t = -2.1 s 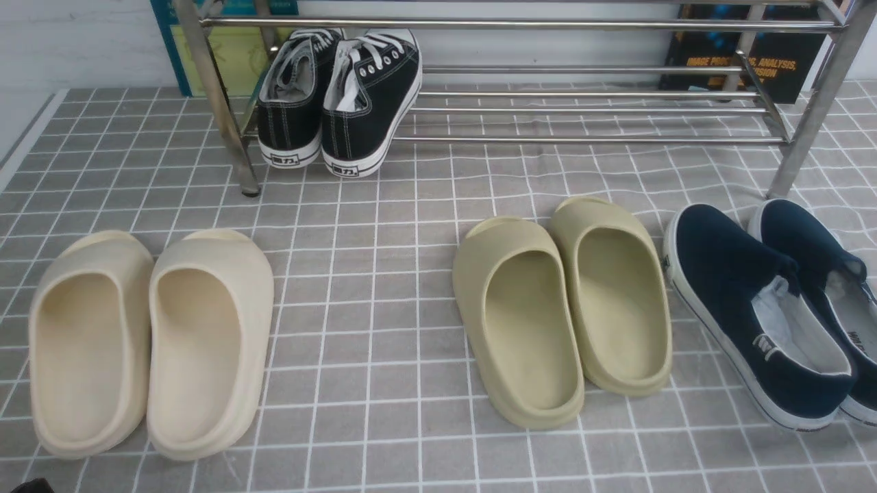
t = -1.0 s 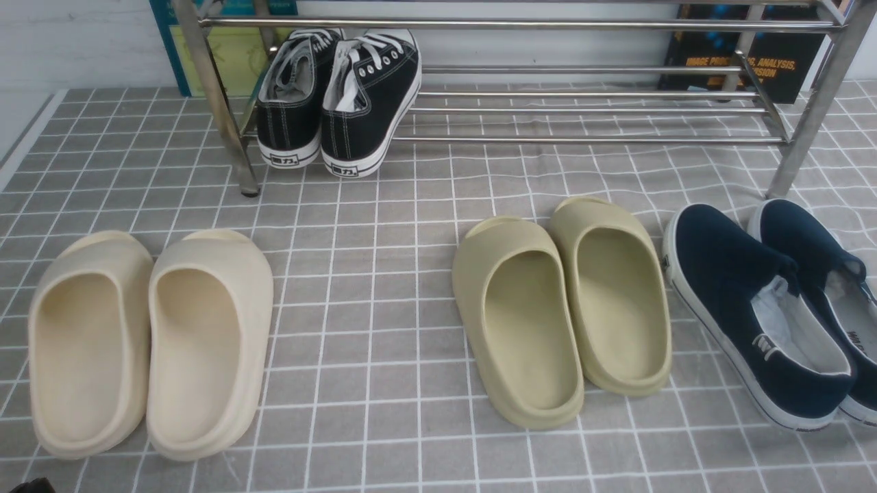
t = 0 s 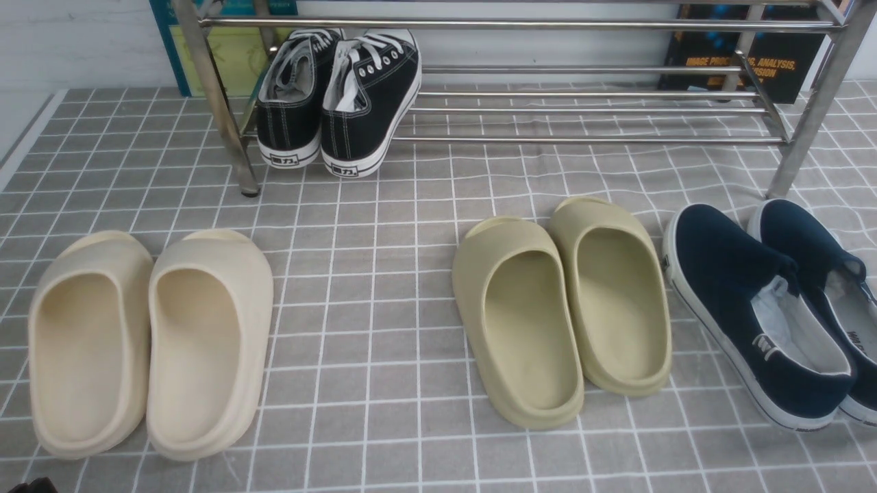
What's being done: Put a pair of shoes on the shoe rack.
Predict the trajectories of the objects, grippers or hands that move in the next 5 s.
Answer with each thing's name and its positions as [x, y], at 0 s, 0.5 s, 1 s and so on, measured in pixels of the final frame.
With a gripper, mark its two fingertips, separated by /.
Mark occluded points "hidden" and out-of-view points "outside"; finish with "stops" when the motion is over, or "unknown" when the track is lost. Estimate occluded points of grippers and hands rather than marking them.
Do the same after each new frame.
navy slip-on shoe: [758, 315] [758, 315] [758, 315] [758, 315] [758, 315] [758, 315] [767, 307] [779, 296] [728, 226] [671, 151] [634, 104]
robot's right gripper: outside outside outside outside outside [785, 362]/[827, 342] [768, 376]/[774, 373] [789, 330]/[796, 327] [756, 227]/[763, 224] [671, 173]/[676, 170] [647, 110]/[651, 106]

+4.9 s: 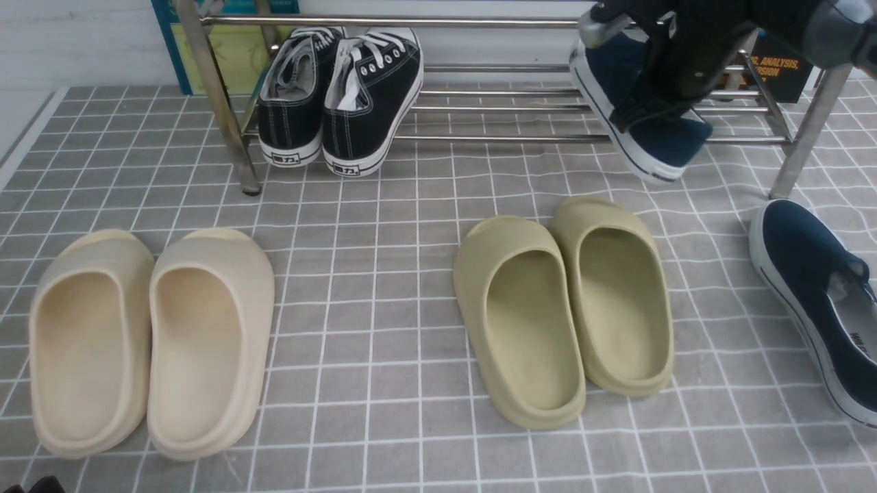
navy slip-on shoe: [639, 105] [617, 99] [608, 97] stops
navy slip-on shoe: [832, 310] [832, 310] [832, 310] [832, 310] [832, 310] [832, 310] [822, 263] [809, 205] [796, 147] [782, 178] [772, 173]
robot's right gripper: [650, 116]/[655, 113] [628, 115]/[633, 111] [653, 107]/[700, 77] [823, 155]/outside [854, 340]/outside [836, 372]/[845, 371] [815, 284]/[819, 283] [797, 217]/[801, 215] [780, 226]/[783, 225] [790, 238]/[794, 237] [779, 225]/[783, 223]

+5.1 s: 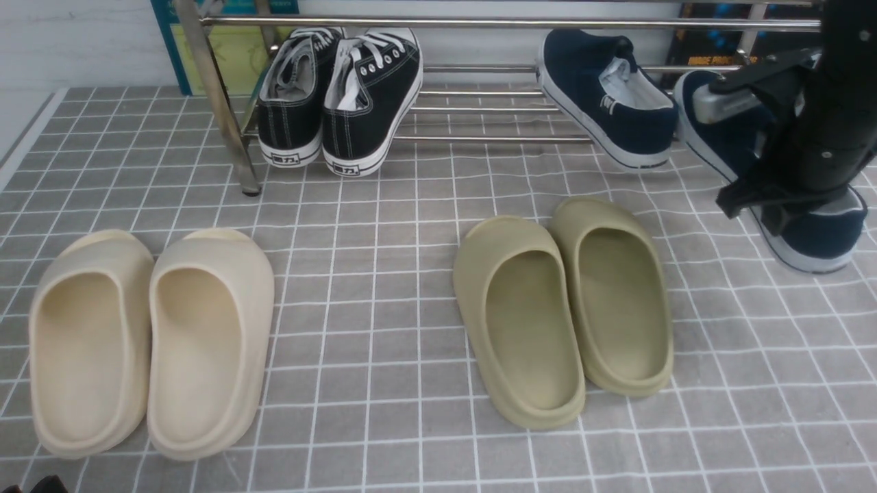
navy slip-on shoe: [607, 99] [607, 99] [593, 93] stops
navy slip-on shoe: [770, 170] [725, 120] [676, 111] [687, 89] [673, 92] [669, 91] [666, 89] [661, 83] stops
robot's right gripper: [768, 223]/[772, 222] [711, 168]/[713, 167] [652, 150]/[655, 150] [679, 131]/[681, 130] [660, 130]/[664, 129] [672, 108]/[715, 96] [729, 153]/[729, 153] [691, 150]/[691, 150] [737, 101]/[737, 101] [852, 54]/[853, 53] outside

